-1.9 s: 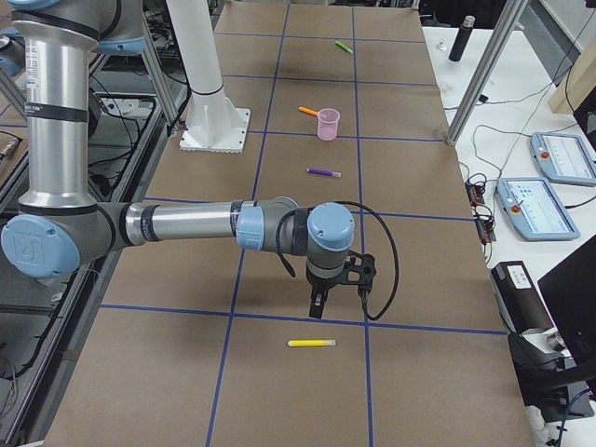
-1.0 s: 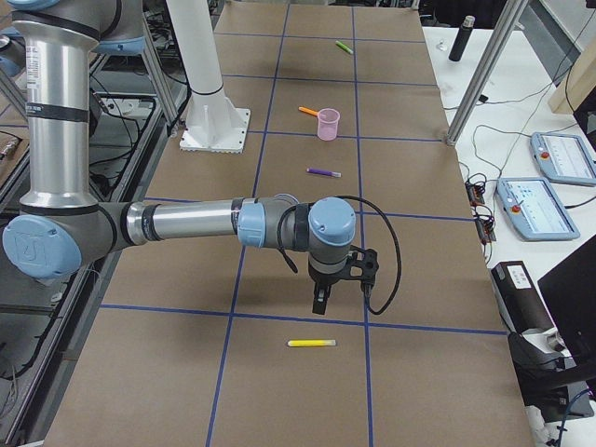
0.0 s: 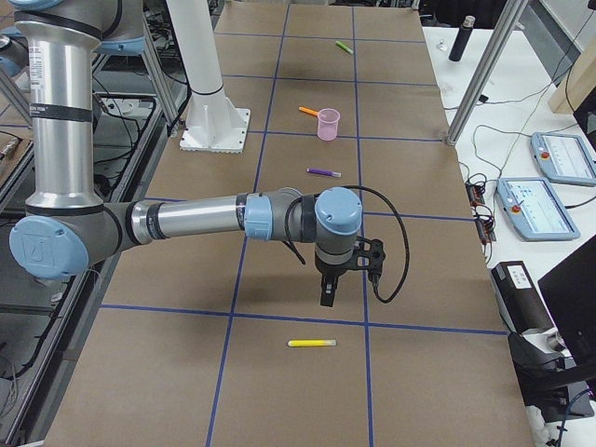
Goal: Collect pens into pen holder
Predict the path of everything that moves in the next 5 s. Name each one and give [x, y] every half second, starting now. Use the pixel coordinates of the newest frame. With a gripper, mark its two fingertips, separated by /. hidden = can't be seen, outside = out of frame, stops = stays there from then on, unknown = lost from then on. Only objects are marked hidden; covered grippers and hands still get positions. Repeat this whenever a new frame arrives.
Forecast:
robot's left gripper: outside/[344, 7] [350, 20]/[344, 28] [353, 33]/[345, 41] [354, 38]/[346, 45] [353, 43]/[345, 50] [352, 47]/[344, 53] [351, 48]/[344, 53] stops

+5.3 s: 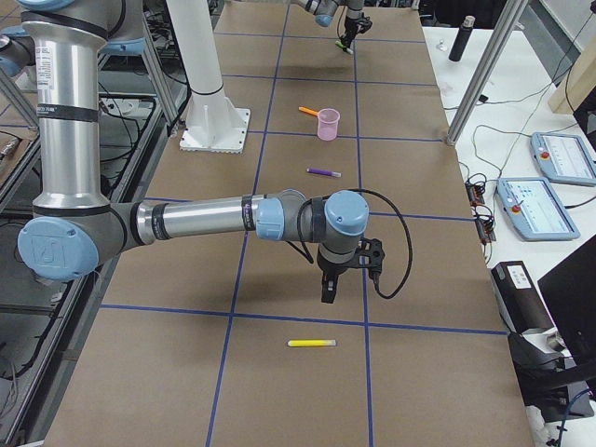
green pen: [345, 47] [347, 45] [356, 42] [374, 38] [392, 34] [398, 36] [397, 40] [396, 43] stops
robot's left gripper: [348, 51]/[345, 53] [347, 52]/[346, 53] [358, 44]/[357, 45] [388, 31]/[388, 32] [402, 31]/[402, 31] [402, 40]/[402, 41] [401, 45]/[401, 45] stops
robot's right gripper: [329, 265]/[326, 297] [330, 264]/[328, 295] [336, 260]/[334, 291] [329, 268]/[330, 300] [329, 308]/[334, 341] [322, 331]/[326, 364] [316, 333]/[320, 365] [319, 333]/[324, 363] [320, 337]/[323, 357] [321, 339]/[323, 353] [325, 339]/[326, 344]

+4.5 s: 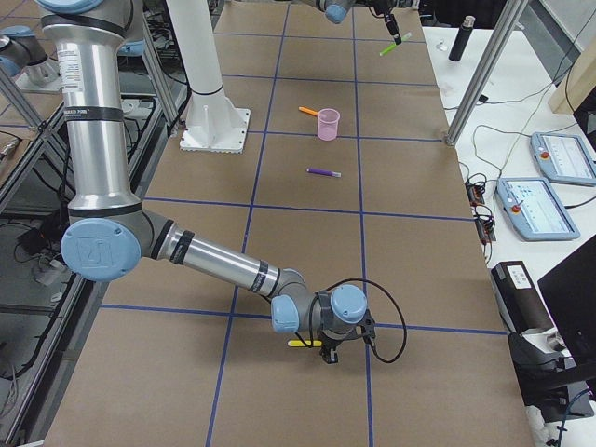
yellow pen: [312, 343] [319, 337] [339, 308] [362, 272] [372, 256] [382, 241] [384, 213] [385, 182] [384, 151] [369, 131] [359, 116]
green pen: [395, 45] [395, 44] [379, 62] [358, 86] [346, 96] [335, 107] hidden hidden hidden hidden [329, 124]
robot's left gripper: [400, 46]/[400, 47] [400, 45]/[399, 45] [388, 61]/[387, 62] [361, 88]/[360, 88] [346, 100]/[345, 100] [338, 109]/[336, 110] [337, 108]/[332, 109] [336, 97]/[328, 99] [335, 85]/[330, 90] [329, 88]/[324, 96] [318, 100]/[312, 109]
robot's right gripper: [321, 339]/[323, 353] [326, 339]/[327, 344] [349, 306]/[350, 311] [376, 262]/[377, 267] [390, 241]/[391, 246] [393, 234]/[395, 239] [401, 216]/[403, 221] [410, 175]/[412, 181] [395, 142]/[397, 147] [378, 121]/[380, 125] [363, 109]/[365, 113]

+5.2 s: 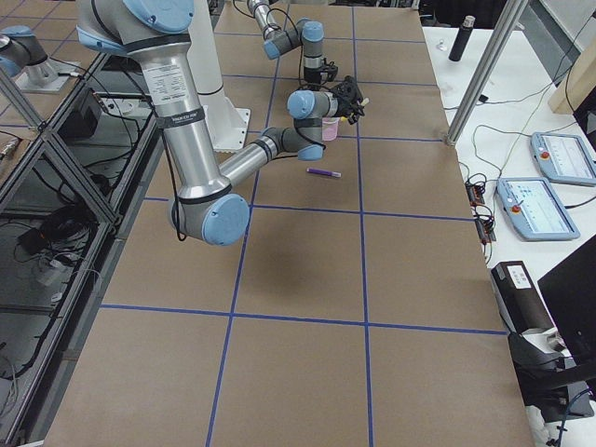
yellow pen: [355, 110] [355, 106] [355, 103] [355, 100] [355, 100] [355, 100] [355, 100] [354, 98] [353, 94] [345, 98] [335, 104]
robot's left gripper: [316, 103]/[310, 111] [316, 106]/[311, 114] [317, 110]/[312, 118] [318, 113]/[314, 119] [318, 114]/[314, 119] [318, 115]/[314, 119] [318, 115]/[315, 119] [318, 115]/[317, 117] [334, 97]/[333, 98] [352, 72]/[351, 73] [359, 59]/[358, 61]
robot's right gripper: [361, 104]/[362, 108] [360, 97]/[362, 101] [360, 95]/[362, 99] [360, 94]/[362, 98] [360, 94]/[362, 98] [361, 94]/[362, 98] [361, 94]/[362, 98] [360, 93]/[362, 97] [359, 89]/[361, 93] [350, 88]/[352, 92] [340, 97]/[341, 100]

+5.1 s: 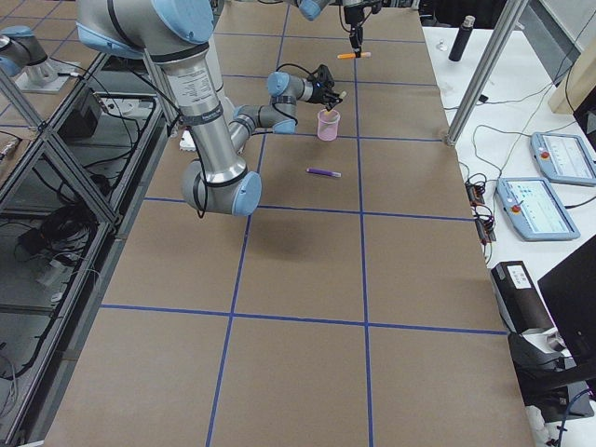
yellow pen: [334, 104] [332, 114] [330, 123] [330, 123] hidden hidden hidden hidden hidden hidden hidden
orange pen: [354, 56] [359, 51] [365, 45] [367, 43] [362, 55] [356, 67] [348, 79] [337, 91] [332, 98] [332, 103] [332, 106]
robot's left gripper: [359, 59]/[359, 60] [361, 58]/[360, 59] [370, 48]/[369, 49] [376, 43]/[375, 43] [367, 62]/[366, 62] [361, 71]/[360, 71] [355, 77]/[354, 77] [340, 90]/[339, 90] [338, 99]/[337, 99] [340, 102]/[339, 102] [341, 105]/[340, 105]
robot's right gripper: [340, 98]/[341, 101] [336, 94]/[341, 104] [329, 90]/[335, 107] [330, 119]/[330, 137] [332, 133]/[330, 150] [337, 153]/[334, 169] [335, 162]/[332, 178] stops

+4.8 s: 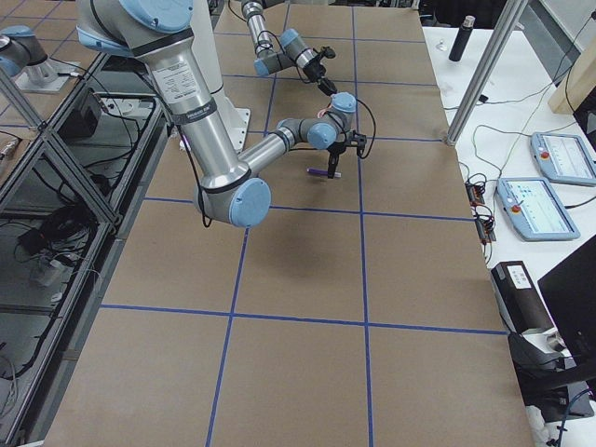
orange pen: [332, 105] [331, 108] [331, 111] [331, 112] [331, 113] hidden hidden hidden hidden hidden [329, 120]
purple pen: [324, 172] [324, 172] [324, 172] [324, 172] [324, 172] [324, 173] [326, 170] [334, 155] [334, 136] [335, 116] [336, 100]
robot's left gripper: [341, 104]/[339, 104] [341, 105]/[340, 105] [342, 102]/[335, 104] [342, 102]/[336, 103] [342, 102]/[336, 103] [342, 102]/[336, 103] [343, 101]/[337, 102] [351, 89]/[345, 91] [360, 60]/[358, 62] [364, 32]/[361, 40] [363, 20]/[356, 32]
robot's right gripper: [333, 162]/[330, 178] [333, 162]/[330, 178] [331, 163]/[328, 179] [329, 166]/[327, 180] [328, 171]/[327, 178] [328, 174]/[327, 177] [330, 173]/[329, 176] [339, 155]/[339, 158] [350, 121]/[350, 124] [348, 100]/[348, 104] [338, 97]/[340, 100]

